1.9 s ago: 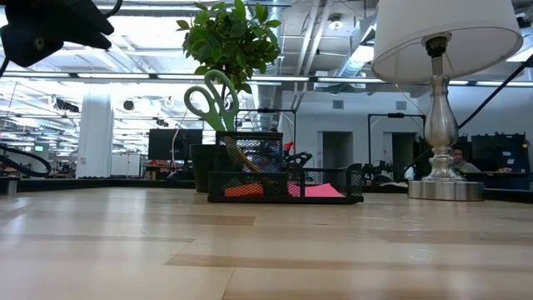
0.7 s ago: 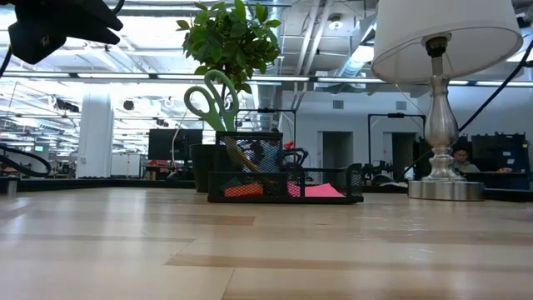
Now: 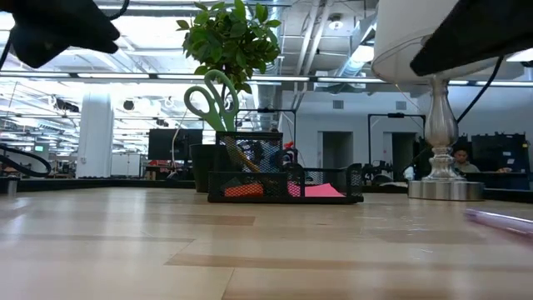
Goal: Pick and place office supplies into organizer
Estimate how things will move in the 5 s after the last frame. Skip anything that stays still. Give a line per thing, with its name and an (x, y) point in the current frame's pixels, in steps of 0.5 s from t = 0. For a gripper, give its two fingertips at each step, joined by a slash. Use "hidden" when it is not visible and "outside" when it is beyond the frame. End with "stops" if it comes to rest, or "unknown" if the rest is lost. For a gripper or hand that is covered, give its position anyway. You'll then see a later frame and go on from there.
robot's left gripper: (117, 51)/(118, 40) (129, 71)/(128, 61) (125, 72)/(124, 61) (123, 73)/(122, 62) (123, 73)/(122, 62) (123, 73)/(122, 62) (123, 75)/(122, 64) (119, 77)/(118, 66) stops
robot's right gripper: (413, 72)/(413, 72) (459, 147)/(465, 149) (531, 122)/outside outside outside outside outside outside outside outside outside

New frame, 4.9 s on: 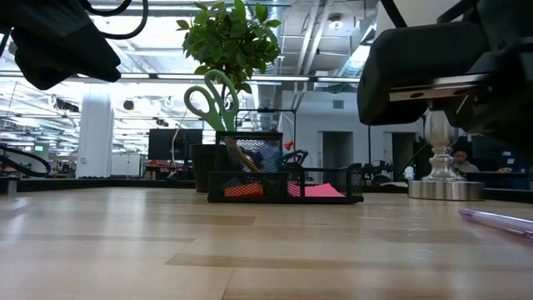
purple pen: (507, 223) (502, 226) (497, 229) (476, 236) stops
robot's left gripper: (119, 79)/(118, 68) (119, 79)/(118, 68) (119, 79)/(118, 68) (119, 79)/(118, 68) (119, 78)/(118, 67) (119, 79)/(117, 68) (118, 79)/(117, 68) (118, 79)/(117, 68) (118, 79)/(117, 68) (119, 79)/(117, 68) (113, 49)/(115, 30)
robot's right gripper: outside outside outside outside (423, 139)/(423, 139) (513, 152)/(513, 152) (498, 138)/(498, 138) (471, 157)/(471, 157) (448, 165)/(448, 165) (441, 141)/(441, 141) (402, 12)/(402, 12)

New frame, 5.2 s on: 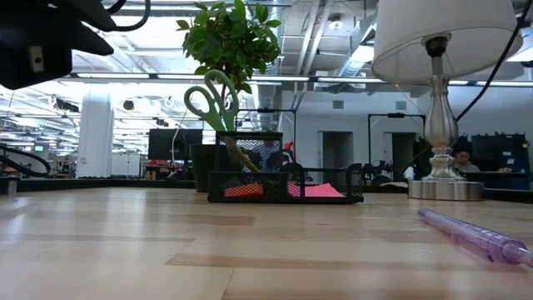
robot's left gripper: (111, 52)/(112, 33) (127, 61)/(129, 44) (153, 82)/(157, 70) (158, 84)/(163, 72) (168, 95)/(174, 83) (0, 126)/(16, 95) outside outside outside outside outside

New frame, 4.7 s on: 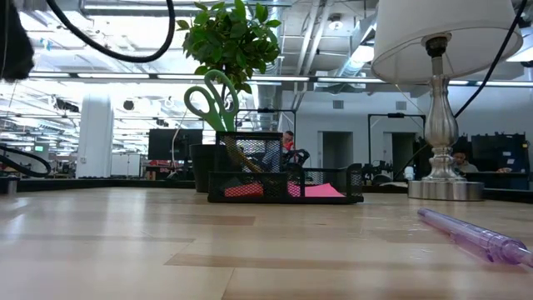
mint green pencil: hidden hidden (84, 207) (122, 202) (132, 199) (115, 202) (87, 205) (83, 205) (79, 206) stops
green-handled scissors: (226, 126) (226, 126) (226, 126) (227, 127) (235, 143) stops
robot's left gripper: outside outside (136, 203)/(136, 203) (207, 161)/(207, 161) (191, 196)/(191, 196) (194, 189)/(194, 189) (153, 12)/(152, 11) (145, 141)/(99, 128) (131, 191)/(104, 189) (98, 124)/(77, 115) (89, 158)/(72, 151)

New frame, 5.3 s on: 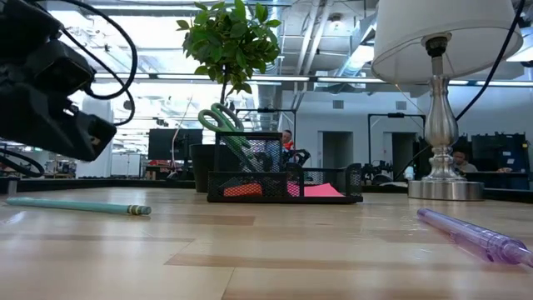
robot's left gripper: (90, 158)/(72, 152) (91, 173)/(71, 167) (89, 207)/(67, 204) (99, 230)/(75, 229) (94, 235)/(71, 234) (104, 231)/(83, 229) (104, 233)/(83, 232) (106, 233)/(86, 232) (107, 233)/(87, 232) (109, 231)/(89, 230) (103, 237)/(88, 237)
robot's right gripper: outside outside outside (250, 7)/(258, 15) (149, 145)/(161, 148) (130, 163)/(142, 167) (151, 181)/(160, 184) (150, 181)/(159, 183) (136, 200)/(145, 201) (140, 212)/(150, 212) (146, 244)/(149, 244)

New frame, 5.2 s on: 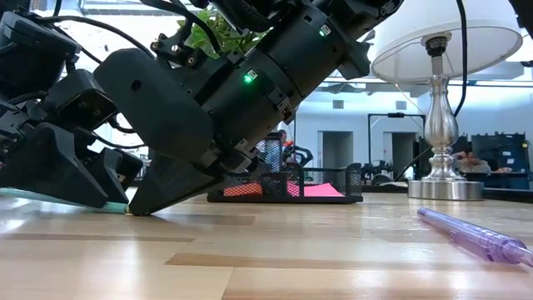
mint green pencil: (70, 201) (72, 199) (82, 201) (97, 202) (97, 201) (102, 202) (161, 123) (209, 87) (252, 67) (255, 51) (257, 34)
robot's left gripper: (98, 235)/(78, 234) (104, 240)/(67, 242) (98, 242)/(83, 243) (94, 242)/(80, 243) (100, 241)/(89, 241) (100, 240)/(99, 240) (172, 173)/(171, 172) (260, 17)/(260, 16) (278, 40)/(279, 39) (292, 49)/(292, 48) (283, 6)/(283, 6)
robot's right gripper: (147, 246)/(148, 245) (150, 239)/(151, 239) (161, 231)/(161, 231) (189, 223)/(189, 223) (194, 201)/(195, 201) (193, 163)/(194, 163) outside outside outside outside outside

